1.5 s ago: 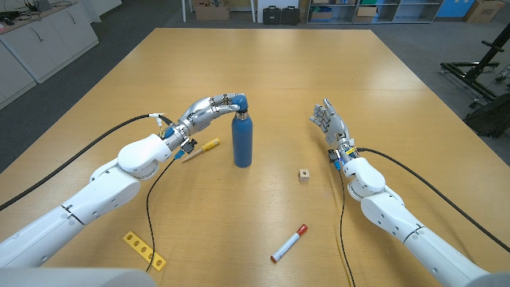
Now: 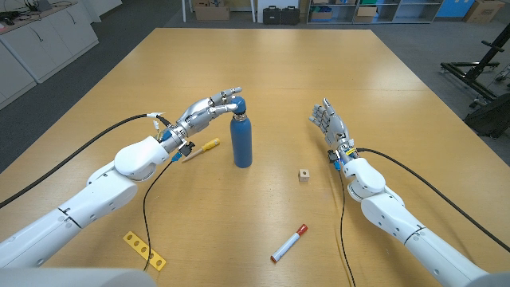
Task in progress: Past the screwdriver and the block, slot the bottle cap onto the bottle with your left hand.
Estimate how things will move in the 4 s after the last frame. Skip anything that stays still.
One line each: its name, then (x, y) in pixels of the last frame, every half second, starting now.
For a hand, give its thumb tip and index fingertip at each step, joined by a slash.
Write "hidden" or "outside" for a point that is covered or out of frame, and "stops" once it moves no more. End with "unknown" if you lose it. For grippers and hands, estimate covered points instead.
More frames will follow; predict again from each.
left robot hand: (236, 107)/(241, 89) (232, 104)/(237, 89) (229, 101)/(233, 88) (223, 102)/(227, 89) (218, 103)/(220, 89) (207, 103)/(212, 91) (200, 105)/(205, 95) (197, 108)/(199, 98) (194, 111)/(193, 102)

